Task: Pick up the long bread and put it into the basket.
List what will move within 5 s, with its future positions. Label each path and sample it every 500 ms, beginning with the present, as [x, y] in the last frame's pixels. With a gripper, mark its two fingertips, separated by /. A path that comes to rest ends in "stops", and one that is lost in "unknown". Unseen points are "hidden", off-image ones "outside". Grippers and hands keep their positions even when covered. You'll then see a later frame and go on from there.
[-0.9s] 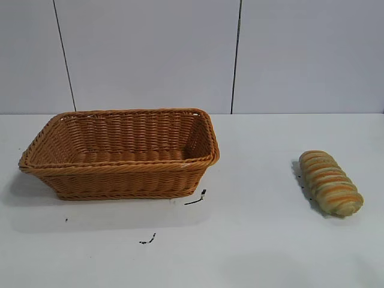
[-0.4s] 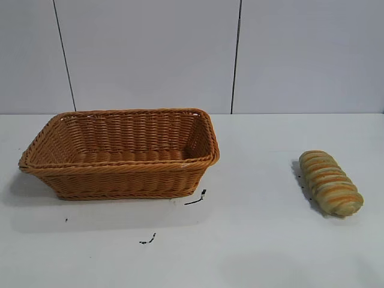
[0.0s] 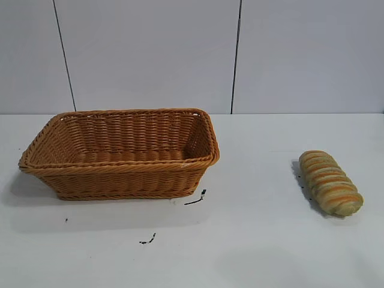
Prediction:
long striped bread: [330, 182] [330, 182] [330, 182] [330, 182] [330, 182] [330, 182] [335, 180] [324, 91] [222, 82] [134, 100] [125, 132]
robot's right gripper: outside outside [374, 130]/outside [330, 137]/[368, 138] [308, 154]/[344, 154] [302, 182]/[337, 182] [321, 179]/[329, 179] [307, 91]/[315, 91] [217, 61]/[223, 59] [121, 105]/[124, 101] [115, 145]/[119, 139]

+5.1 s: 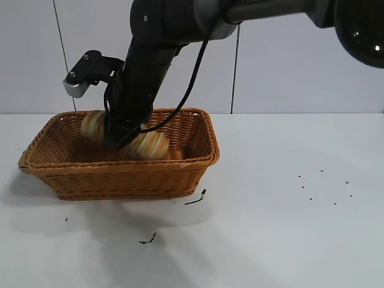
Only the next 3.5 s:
long striped bread: [125, 136] [114, 161] stops
robot's right gripper: [114, 147]/[120, 137] [104, 127]/[122, 106] [161, 80]/[192, 76] [267, 73]/[296, 72] [296, 62]/[328, 61] [329, 22]/[367, 23] outside outside

